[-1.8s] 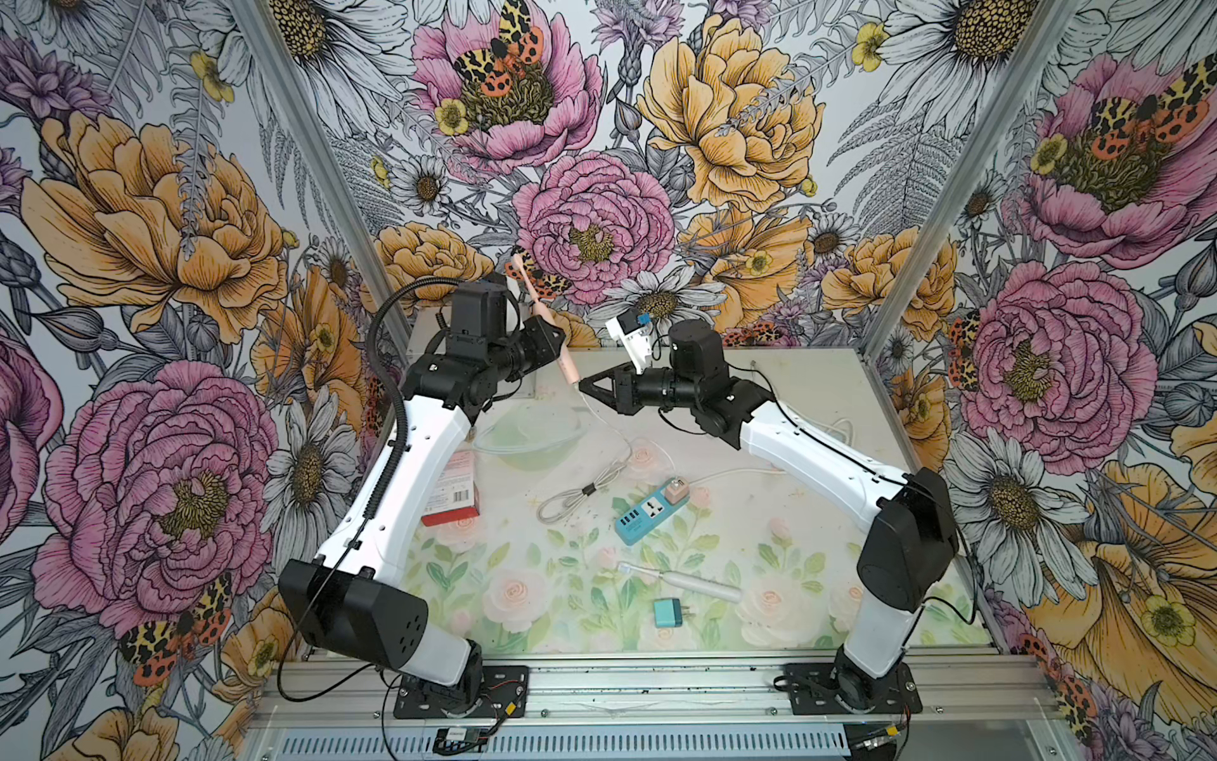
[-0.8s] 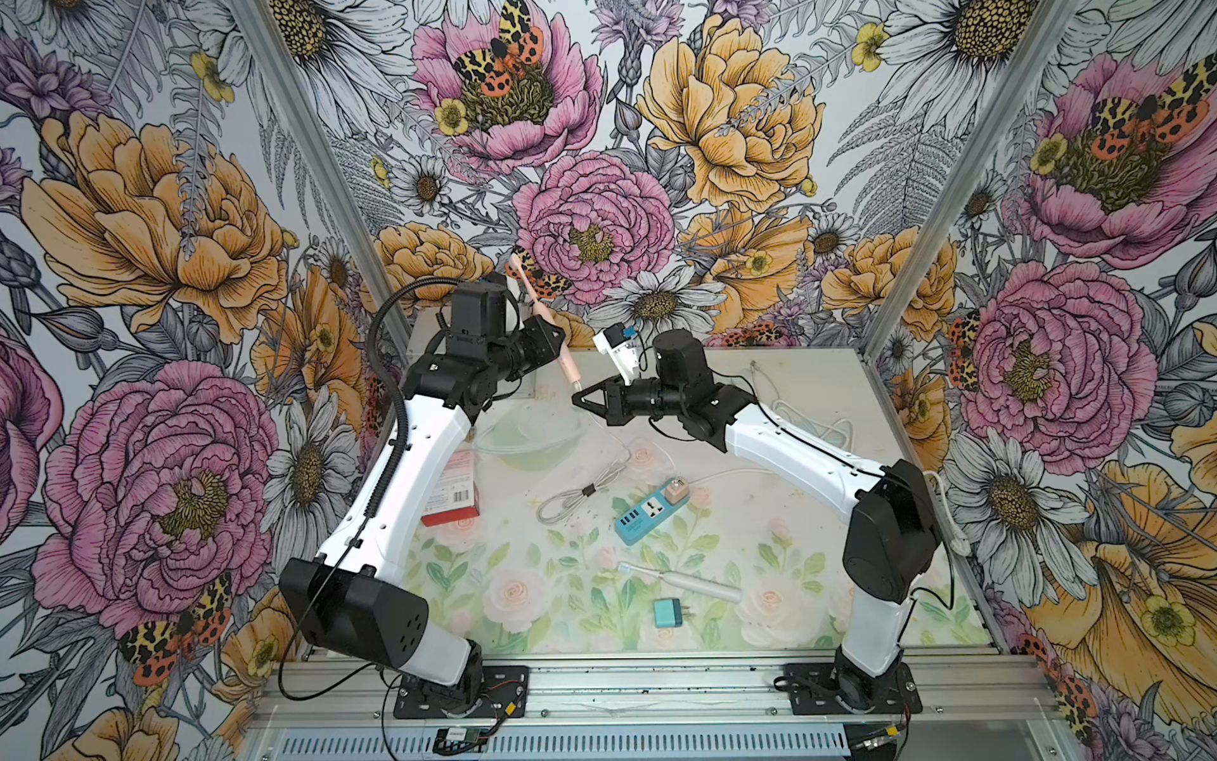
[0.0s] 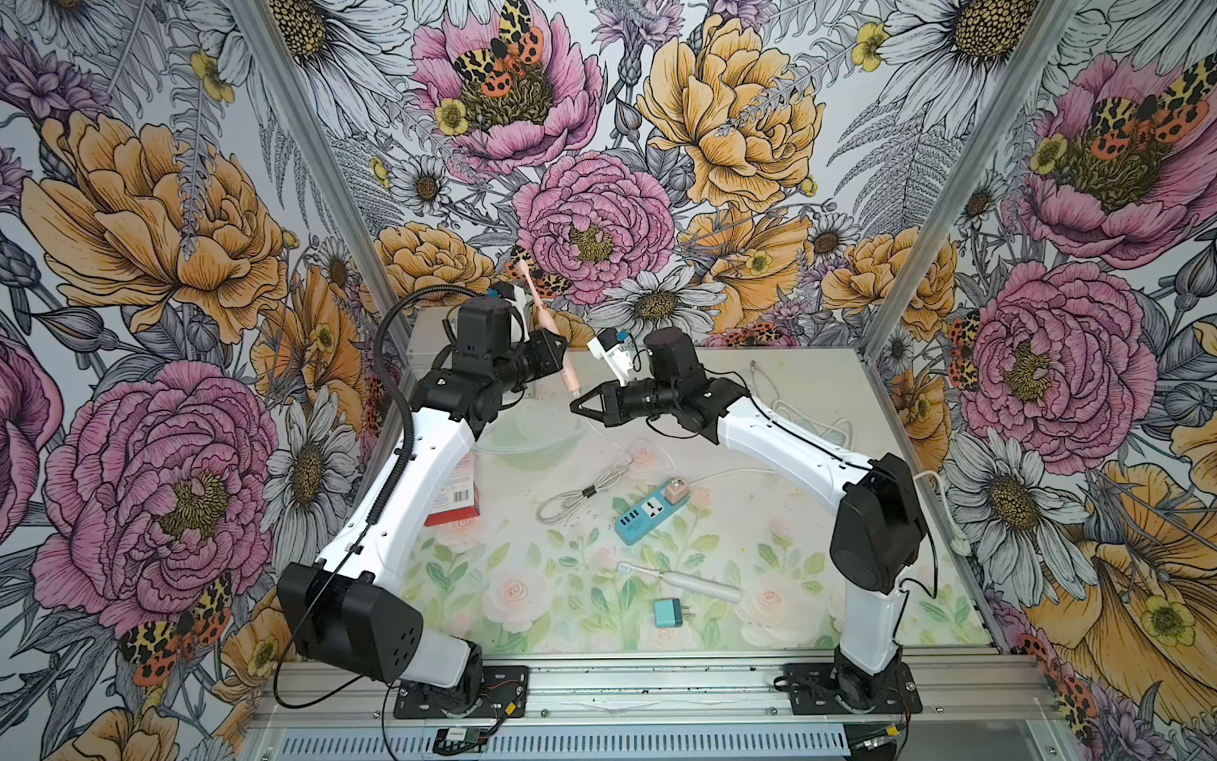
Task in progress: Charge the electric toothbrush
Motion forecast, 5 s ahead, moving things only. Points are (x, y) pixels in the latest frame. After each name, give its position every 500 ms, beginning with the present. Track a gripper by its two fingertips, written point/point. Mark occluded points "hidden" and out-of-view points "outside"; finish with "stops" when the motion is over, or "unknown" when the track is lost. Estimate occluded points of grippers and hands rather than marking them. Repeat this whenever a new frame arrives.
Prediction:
pink electric toothbrush: (553, 339) (548, 337) (551, 419) (545, 438) stops
teal charger cube: (667, 613) (667, 613) (667, 613) (667, 613) (667, 613) (667, 613) (667, 613) (667, 613) (667, 613) (669, 584) (677, 530)
robot's left gripper: (557, 348)/(567, 344) (550, 344)/(559, 338) (555, 441)/(562, 433) (549, 451)/(557, 437) (550, 443)/(568, 420) (590, 479)/(623, 469) (558, 513)/(593, 503) (547, 523)/(581, 512) (544, 525)/(578, 514) (554, 522)/(587, 514) (637, 543)/(666, 555)
robot's right gripper: (574, 404)/(574, 404) (627, 429)/(642, 425) (701, 403)/(726, 408) (706, 416)/(732, 423) (710, 424)/(739, 431) (672, 548)/(704, 540) (646, 612)/(680, 602) (648, 606)/(683, 601) (655, 606)/(682, 603) (658, 572)/(682, 572) (669, 513)/(691, 519)

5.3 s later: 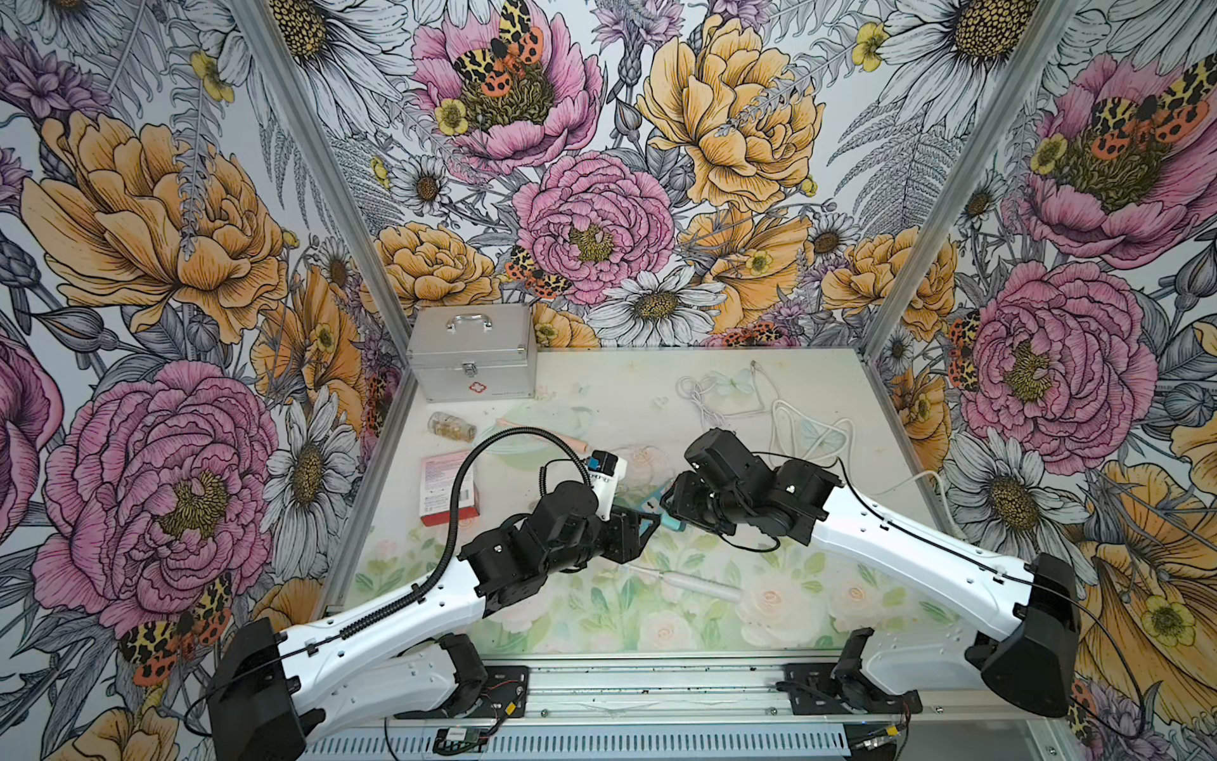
teal charger cube: (673, 519) (669, 510) (664, 500) hidden hidden hidden hidden hidden hidden (687, 489) (687, 489)
blue power strip: (650, 510) (650, 510) (650, 510) (650, 510) (650, 510) (650, 510) (650, 510) (657, 508) (669, 502) (679, 496) (681, 495)
pink charger cube: hidden hidden hidden (675, 489) (675, 489) (675, 489) (675, 489) (684, 485) (695, 479) (704, 473) (704, 472)
robot's left gripper: (636, 515)/(660, 522) (651, 501)/(667, 506) (665, 494)/(675, 496) (660, 493)/(671, 500) (653, 497)/(662, 506) (653, 501)/(662, 510) (652, 501)/(660, 510) (669, 496)/(677, 505) (682, 488)/(695, 502) (660, 474)/(683, 498) (657, 439)/(685, 452)
robot's right gripper: (664, 501)/(685, 509) (658, 492)/(677, 501) (660, 481)/(678, 492) (709, 465)/(742, 486) (740, 462)/(773, 485) (743, 464)/(776, 487) (744, 469)/(777, 492) (745, 467)/(779, 490) (749, 446)/(784, 468) (761, 399)/(791, 420) (771, 375)/(791, 384)

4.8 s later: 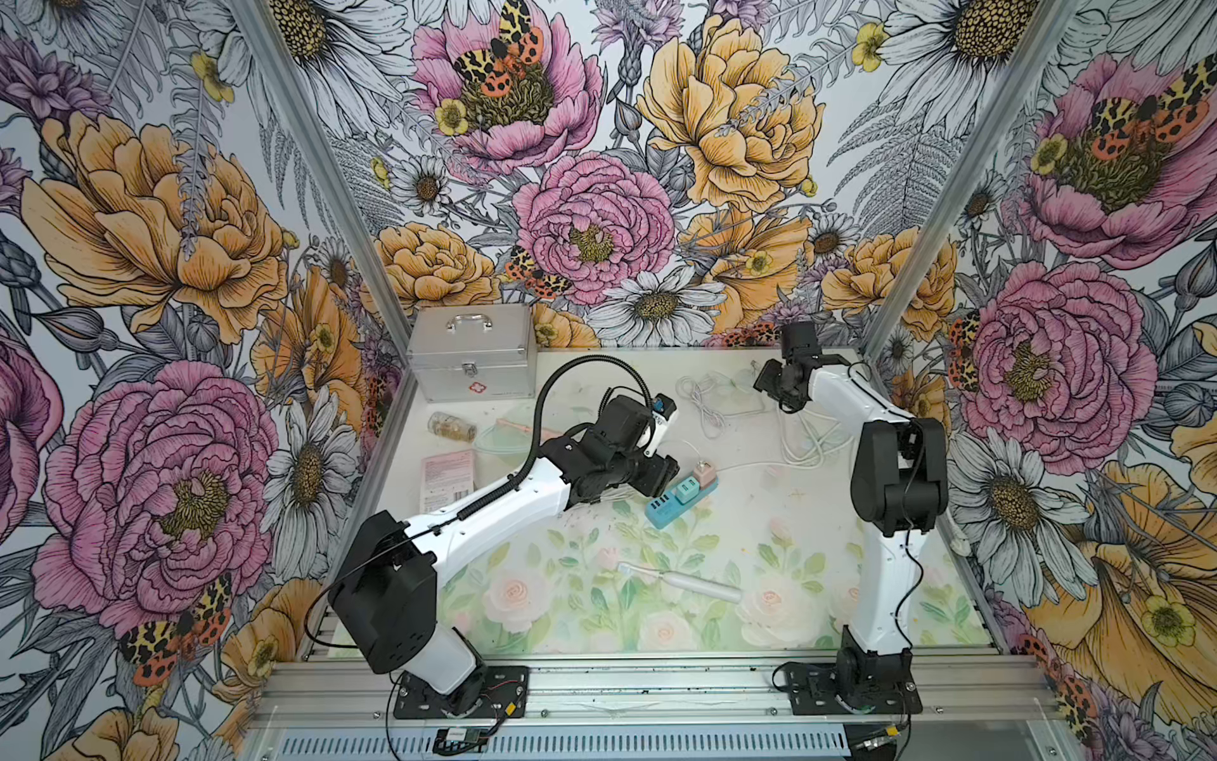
white coiled USB cable: (721, 398) (721, 398) (721, 398) (717, 400) (715, 406) (717, 409) (724, 411) (733, 413) (742, 416) (841, 470) (900, 561)
robot's left gripper: (650, 453)/(677, 471) (659, 424)/(689, 435) (659, 427)/(689, 436) (659, 427)/(688, 436) (653, 426)/(683, 433) (674, 428)/(704, 436) (671, 427)/(701, 433) (663, 427)/(693, 432) (685, 410)/(714, 422) (708, 394)/(737, 410) (704, 424)/(732, 442)
robot's right gripper: (763, 382)/(786, 394) (771, 378)/(790, 386) (749, 386)/(766, 395) (736, 406)/(746, 411) (715, 399)/(732, 407) (750, 412)/(768, 420) (755, 415)/(769, 420) (757, 412)/(760, 413) (790, 396)/(792, 397) (933, 329)/(935, 331) (838, 415)/(840, 416)

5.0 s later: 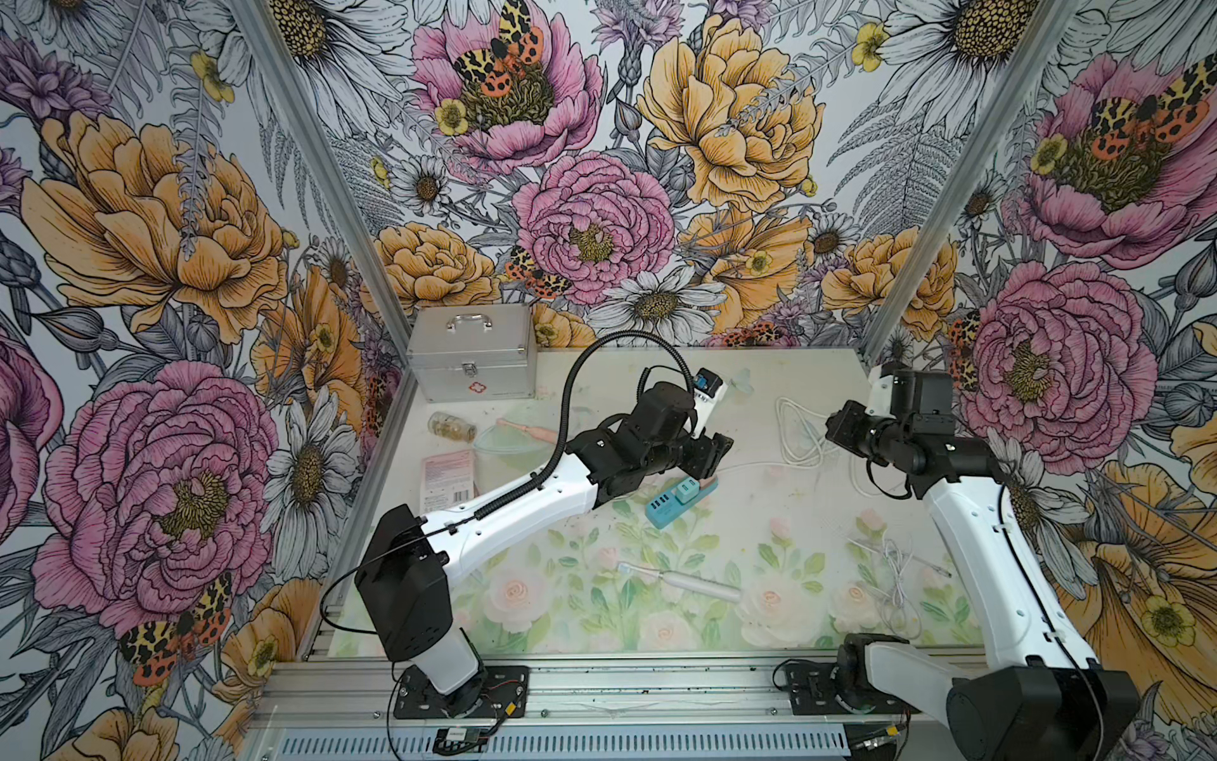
white coiled USB cable: (894, 567) (860, 555) (826, 543) (804, 535) (797, 531) (789, 527) (784, 527) (784, 528) (784, 529) (782, 505) (784, 501)
robot's left gripper: (702, 425)/(730, 443) (685, 418)/(709, 433) (727, 444)/(742, 454) (740, 447)/(741, 447) (740, 443)/(741, 443) (732, 425)/(733, 425) (747, 418)/(748, 418) (755, 422)/(756, 422) (746, 426)/(760, 426) (670, 410)/(692, 417) (731, 458)/(747, 476)
robot's right gripper: (829, 421)/(831, 422) (737, 415)/(739, 415) (726, 418)/(727, 418) (726, 421)/(727, 421) (733, 413)/(746, 413) (771, 437)/(780, 464) (768, 427)/(761, 464) (751, 415)/(742, 438) (759, 421)/(758, 422) (772, 414)/(772, 415) (763, 425)/(763, 426)

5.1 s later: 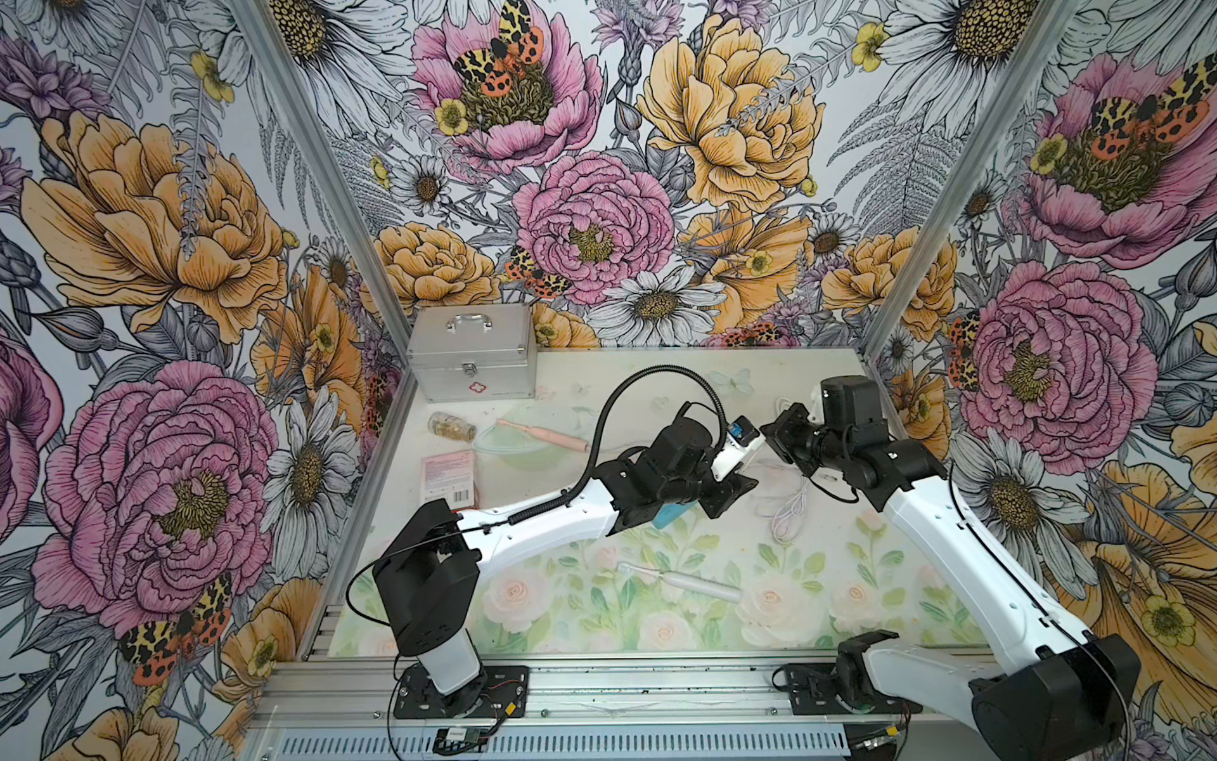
white coiled USB cable: (785, 502) (782, 502) (780, 505) (781, 516) (780, 523) (778, 527) (776, 532) stops
robot's left gripper: (742, 465)/(755, 482) (733, 467)/(742, 477) (738, 472)/(738, 473) (738, 472)/(738, 472) (735, 474)/(735, 475) (735, 469)/(736, 470) (734, 466)/(735, 467) (728, 465)/(729, 466) (715, 458)/(716, 458) (721, 469)/(721, 470) (720, 469)/(721, 470)
robot's right gripper: (761, 430)/(762, 430) (767, 425)/(768, 426) (769, 425)/(770, 426) (753, 423)/(769, 438) (736, 451)/(746, 460) (736, 448)/(739, 451) (738, 442)/(744, 450) (738, 436)/(746, 445) (729, 440)/(738, 446) (719, 448)/(726, 448) (720, 450)/(722, 448)

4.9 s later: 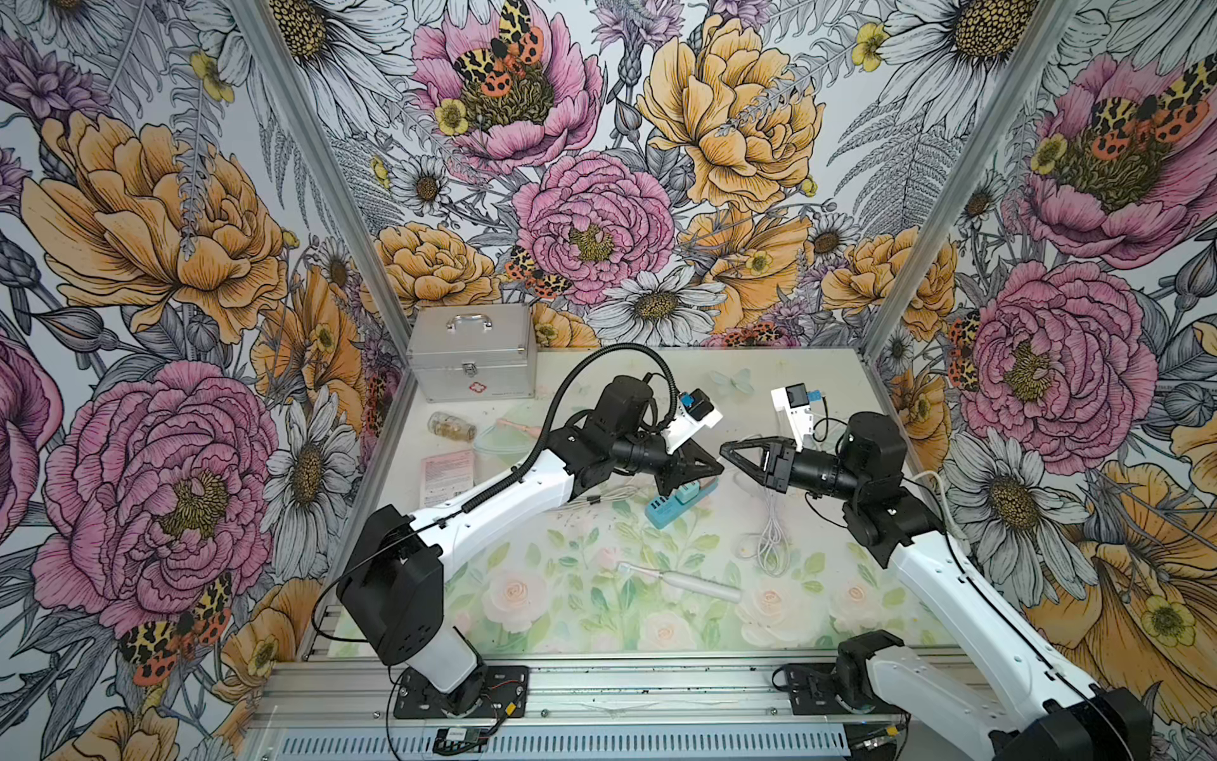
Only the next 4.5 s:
robot's left gripper: (721, 469)/(721, 470) (718, 467)/(722, 476) (656, 456)/(672, 467) (643, 485)/(657, 489) (646, 492)/(657, 495) (646, 495)/(657, 499) (646, 500)/(657, 504) stops
robot's right gripper: (720, 449)/(723, 448) (719, 451)/(719, 451) (719, 442)/(720, 442) (685, 464)/(687, 464) (688, 469)/(690, 469) stops

